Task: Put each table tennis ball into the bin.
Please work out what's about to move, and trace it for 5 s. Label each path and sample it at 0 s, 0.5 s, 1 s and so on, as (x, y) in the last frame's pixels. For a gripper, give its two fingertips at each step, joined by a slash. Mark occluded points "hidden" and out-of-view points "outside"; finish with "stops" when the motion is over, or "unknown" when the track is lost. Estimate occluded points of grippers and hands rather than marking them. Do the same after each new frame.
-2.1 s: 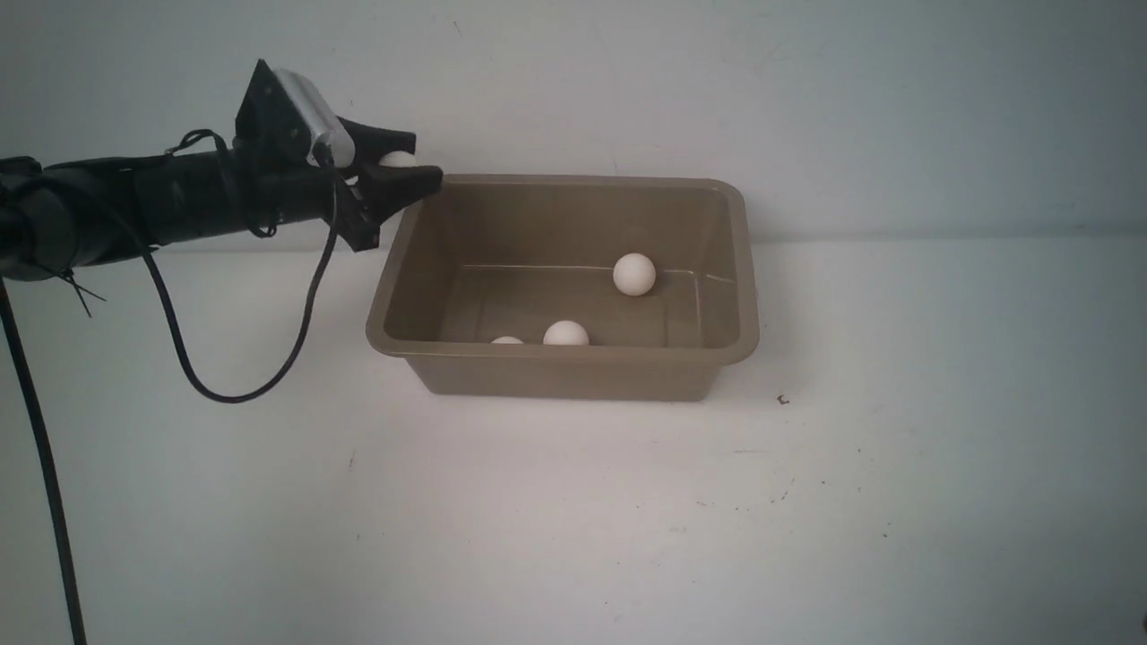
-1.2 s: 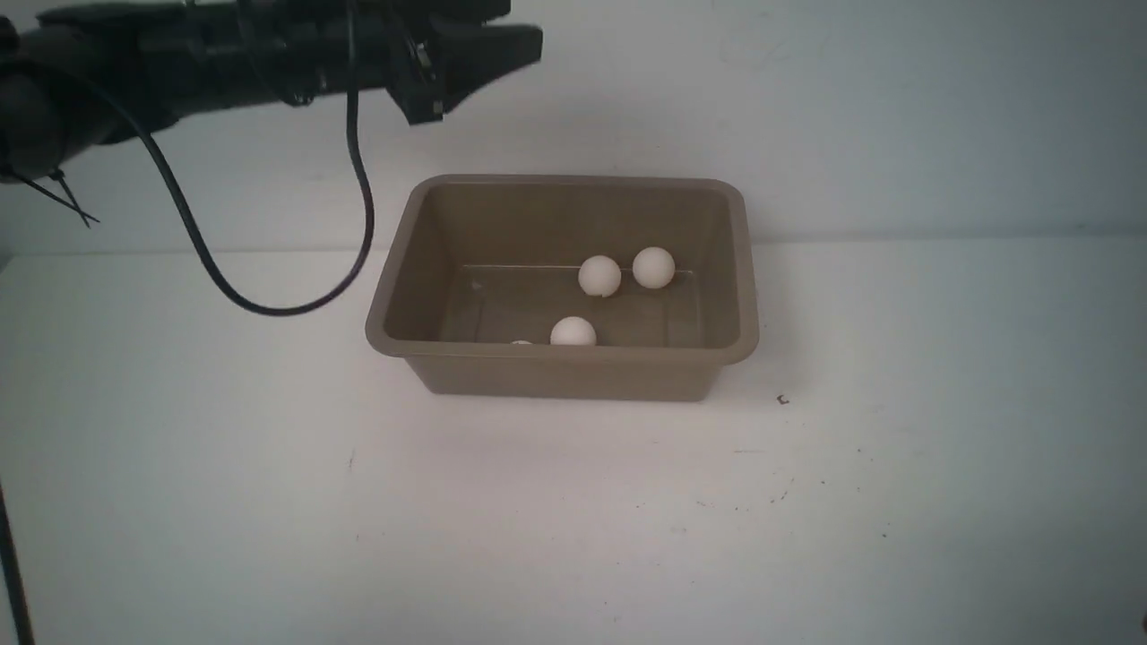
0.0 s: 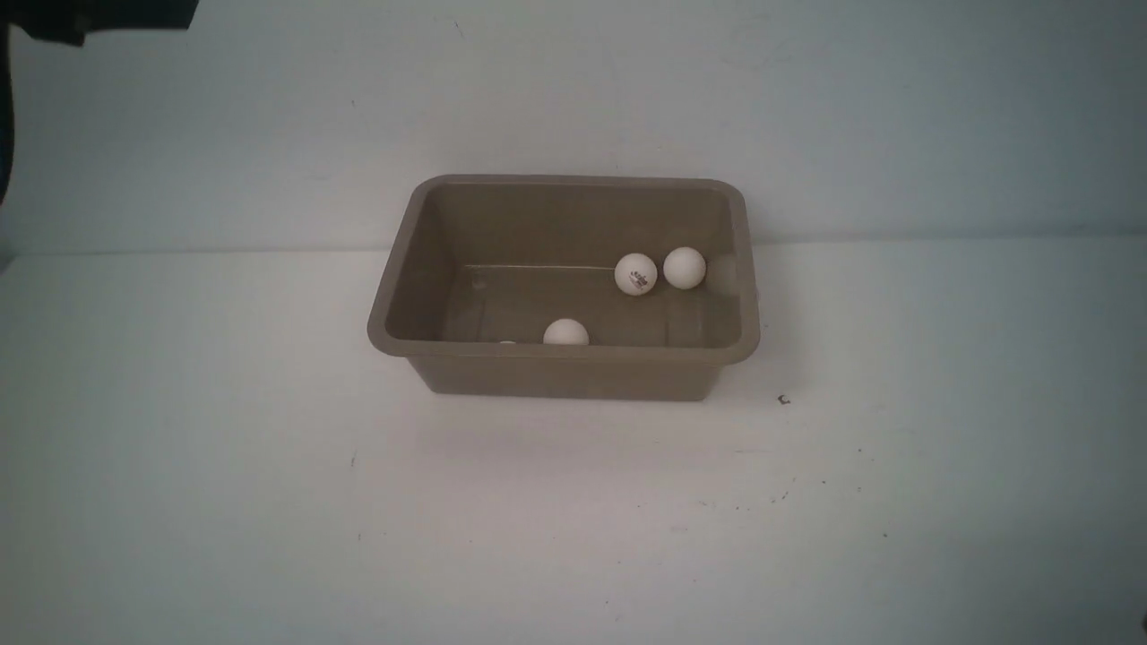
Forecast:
robot's left gripper: outside/(180, 8) (17, 43)/(45, 60) (105, 466)/(133, 485) (113, 523)/(149, 540) (85, 526)/(178, 560) (62, 618)/outside outside outside outside outside outside

